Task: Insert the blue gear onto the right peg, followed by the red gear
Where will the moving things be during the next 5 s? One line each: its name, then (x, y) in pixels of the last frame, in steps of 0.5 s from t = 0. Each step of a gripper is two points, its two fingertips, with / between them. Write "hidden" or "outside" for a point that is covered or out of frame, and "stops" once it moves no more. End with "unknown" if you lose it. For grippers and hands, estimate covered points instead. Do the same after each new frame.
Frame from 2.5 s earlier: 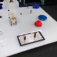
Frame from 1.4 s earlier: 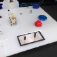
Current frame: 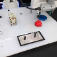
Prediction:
blue gear: (43, 18) (43, 18) (43, 18) (44, 17) (45, 15) (45, 15) (44, 18) (44, 21) (42, 27) (38, 31) (37, 32)
robot gripper: (39, 17)/(50, 15) (38, 19)/(49, 17) (38, 19)/(48, 17) (40, 18)/(48, 16) (40, 16)/(49, 14) (40, 16)/(49, 15) (39, 19)/(49, 17) (37, 22)/(49, 20) (35, 29)/(48, 26) (32, 33)/(44, 31) (31, 34)/(43, 31)

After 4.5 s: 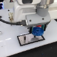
blue gear: (38, 31) (37, 32) (37, 31) (37, 30) (36, 31) (36, 30) (36, 30) (35, 31) (35, 31) (35, 31) (35, 32)
robot gripper: (32, 33)/(44, 31) (31, 34)/(43, 31) (31, 33)/(43, 30) (31, 31)/(43, 29) (30, 33)/(42, 30) (30, 32)/(42, 29) (30, 32)/(42, 29) (29, 33)/(41, 31) (29, 33)/(41, 31) stops

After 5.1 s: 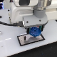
blue gear: (35, 32) (38, 31) (37, 32) (37, 32) (37, 31) (36, 33) (35, 35) (35, 36) stops
robot gripper: (29, 34)/(41, 31) (32, 33)/(44, 31) (31, 34)/(43, 32) (31, 34)/(43, 32) (31, 32)/(43, 30) (30, 35)/(42, 32) (30, 37)/(41, 34) (30, 38)/(41, 35) (29, 34)/(45, 31) (30, 27)/(46, 24) (32, 23)/(47, 20)

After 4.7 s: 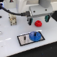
red gear: (38, 24) (38, 24) (38, 24) (39, 24) (39, 24) (40, 23) (42, 21) (44, 19) (42, 21) (40, 25) (39, 31)
robot gripper: (31, 25)/(46, 22) (32, 22)/(47, 19) (33, 24)/(47, 21) (34, 26)/(46, 23) (35, 27)/(45, 24) (37, 26)/(45, 24) (39, 24)/(46, 22) (40, 21)/(48, 20) (38, 24)/(46, 22) (36, 29)/(45, 27) (35, 34)/(44, 33)

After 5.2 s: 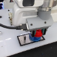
red gear: (38, 33) (38, 32) (38, 32) (37, 32) (37, 32) (38, 32) (37, 32) (37, 32) (37, 32) (37, 33) (36, 33)
robot gripper: (34, 37)/(43, 35) (34, 36)/(43, 34) (33, 35)/(42, 34) (33, 35)/(41, 34) (33, 35)/(41, 34) (34, 35)/(42, 33) (33, 35)/(42, 33) (33, 35)/(41, 34) (33, 35)/(41, 34) (33, 36)/(41, 34) (32, 36)/(40, 35)

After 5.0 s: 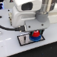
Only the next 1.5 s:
red gear: (36, 33) (36, 34) (36, 35) (35, 35)
robot gripper: (32, 36)/(40, 35) (31, 37)/(41, 35) (30, 38)/(42, 35) (29, 38)/(43, 36)

